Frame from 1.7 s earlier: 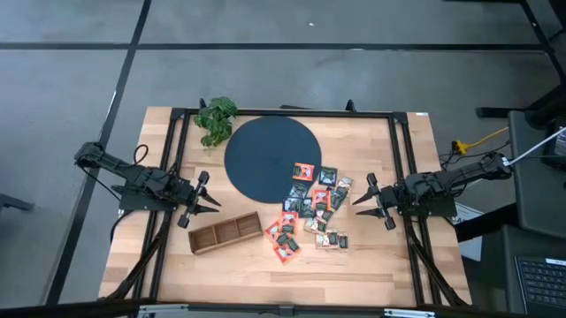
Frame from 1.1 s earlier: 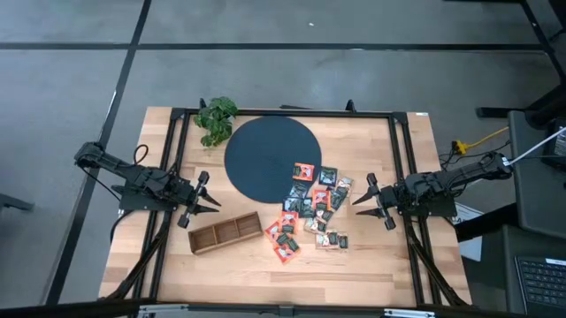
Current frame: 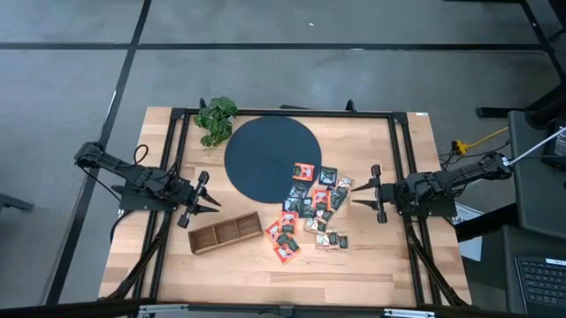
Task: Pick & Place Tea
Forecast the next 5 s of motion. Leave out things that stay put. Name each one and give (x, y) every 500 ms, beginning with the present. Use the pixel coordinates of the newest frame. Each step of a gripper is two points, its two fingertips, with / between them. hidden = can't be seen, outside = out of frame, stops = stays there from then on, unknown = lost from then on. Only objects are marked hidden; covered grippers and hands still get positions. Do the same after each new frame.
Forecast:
robot's left gripper: (221, 207)/(220, 211) (222, 204)/(221, 208) (222, 197)/(220, 202) (231, 191)/(231, 196) (260, 193)/(260, 197) (281, 198)/(281, 202) (287, 205)/(287, 206) (286, 199)/(286, 199) stops
robot's right gripper: (352, 201)/(351, 191) (352, 195)/(351, 191) (351, 180)/(350, 177) (329, 192)/(331, 185) (315, 204)/(317, 196) (316, 204)/(320, 198) (313, 198)/(318, 194) (312, 198)/(317, 194) (308, 201)/(312, 198) (305, 203)/(310, 200) (301, 207)/(306, 204)

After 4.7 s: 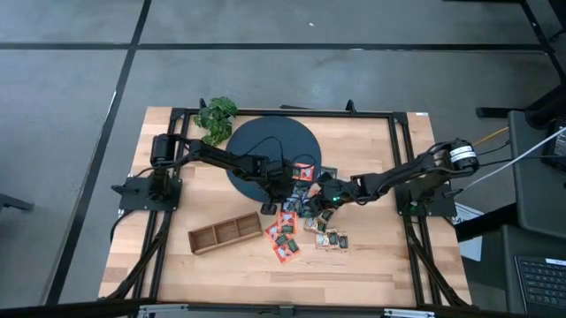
dark blue tea bag: (291, 205) (288, 203) (288, 203) (291, 204) (294, 205) (293, 205) (291, 207) (281, 209) (275, 205) (273, 199) (273, 199)
robot's left gripper: (285, 202)/(285, 202) (283, 200)/(283, 200) (281, 204)/(281, 204) (284, 204)/(284, 204) (287, 204)/(287, 204) (286, 204)/(286, 204) (285, 200)/(285, 200) (274, 196)/(274, 197) (270, 194)/(271, 200) (271, 193)/(272, 200) (273, 198)/(274, 198)
robot's right gripper: (305, 204)/(310, 201) (301, 207)/(306, 204) (301, 207)/(306, 204) (300, 207)/(305, 204) (297, 208)/(302, 205) (300, 207)/(300, 207) (299, 208)/(299, 208) (288, 209)/(288, 209) (281, 204)/(281, 204) (276, 199)/(276, 199) (277, 201)/(277, 198)

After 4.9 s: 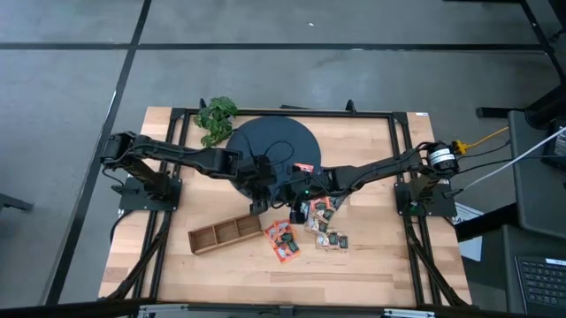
dark blue tea bag: (273, 199) (270, 198) (253, 208) (247, 217) (249, 216) (252, 215) (252, 217) (250, 222) (248, 226) (245, 223) (245, 221)
robot's left gripper: (273, 199)/(273, 199) (272, 194)/(272, 194) (253, 204)/(253, 204) (246, 214)/(246, 214) (248, 213)/(248, 213) (251, 210)/(251, 210) (252, 210)/(252, 211) (244, 215)/(244, 223) (236, 212)/(236, 219) stops
robot's right gripper: (276, 200)/(276, 198) (287, 202)/(287, 195) (277, 209)/(277, 200) (269, 211)/(269, 203) (262, 213)/(261, 204) (259, 211)/(259, 206) (259, 209)/(259, 208) (261, 210)/(261, 210) (249, 222)/(249, 222) (246, 218)/(246, 218) (246, 212)/(246, 212)

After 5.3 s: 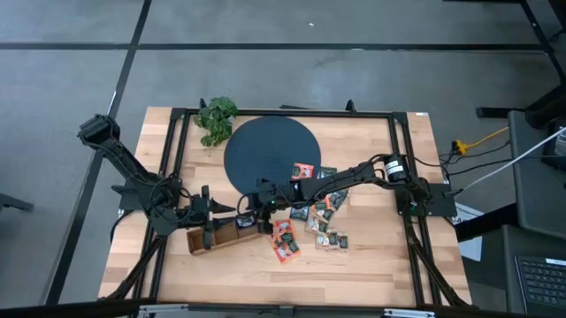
dark blue tea bag: (245, 221) (245, 221) (245, 221) (246, 220) (246, 219) (246, 216) (248, 205) stops
wooden compartment box: (224, 234) (224, 234) (224, 234) (224, 233) (223, 231) (223, 224) (225, 214) stops
robot's left gripper: (236, 210)/(237, 218) (238, 209)/(239, 216) (262, 216)/(263, 224) (257, 256)/(256, 260) (240, 262)/(240, 262) (236, 242)/(236, 242) (250, 224)/(250, 224) (267, 234)/(267, 234) (277, 231)/(277, 231) (281, 230)/(281, 230) (276, 227)/(276, 228)
robot's right gripper: (247, 215)/(247, 210) (260, 219)/(258, 210) (286, 220)/(287, 212) (292, 232)/(292, 224) (292, 230)/(293, 221) (292, 223)/(294, 215) (293, 223)/(294, 214) (300, 227)/(302, 219) (304, 239)/(304, 231) (302, 238)/(301, 229) (299, 239)/(297, 230)

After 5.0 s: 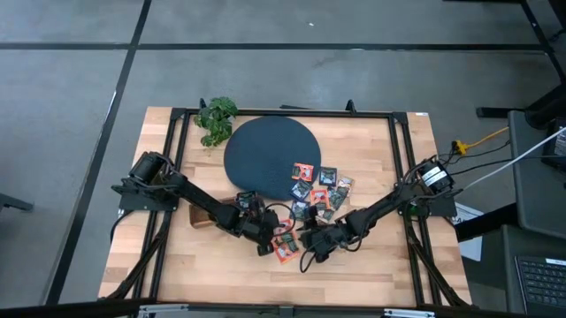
orange tea bag: (285, 231) (286, 230) (288, 230) (287, 232) (286, 234) (284, 235) (281, 237) (279, 238) (277, 238) (274, 227) (265, 208)
robot's left gripper: (276, 227)/(276, 227) (277, 228)/(277, 228) (280, 231)/(280, 231) (278, 232)/(278, 232) (276, 232)/(276, 232) (276, 235)/(276, 236) (275, 234)/(275, 240) (277, 228)/(278, 238) (278, 232)/(278, 232) (276, 224)/(276, 224) (259, 206)/(259, 206)
robot's right gripper: (299, 239)/(297, 231) (297, 239)/(295, 230) (296, 239)/(294, 231) (295, 236)/(294, 230) (296, 235)/(296, 234) (292, 241)/(292, 241) (293, 237)/(293, 237) (286, 231)/(286, 231) (284, 232)/(284, 231) (289, 229)/(292, 218) (299, 212)/(303, 198)

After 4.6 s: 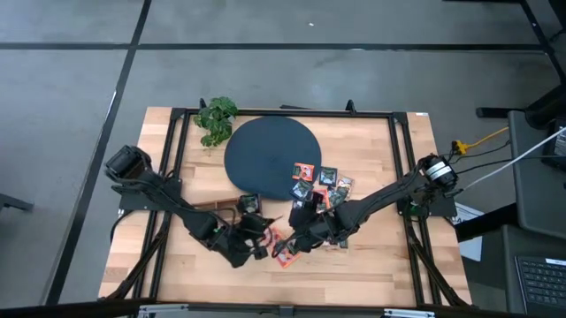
orange tea bag: (272, 223) (263, 202) (273, 198) (279, 196) (280, 194) (280, 193) (284, 189) (289, 179) (288, 175) stops
robot's left gripper: (274, 220)/(274, 220) (259, 203)/(259, 203) (269, 193)/(269, 193) (272, 192)/(272, 192) (272, 194)/(272, 194) (273, 188)/(273, 189) (277, 181)/(276, 187) (278, 172)/(279, 173) (278, 170)/(280, 168) (280, 174)/(280, 174) (280, 175)/(280, 175)
robot's right gripper: (291, 225)/(295, 212) (301, 212)/(306, 199) (297, 210)/(298, 198) (289, 211)/(289, 197) (287, 201)/(287, 189) (287, 197)/(287, 196) (290, 192)/(290, 191) (301, 178)/(302, 178) (298, 180)/(298, 179) stops

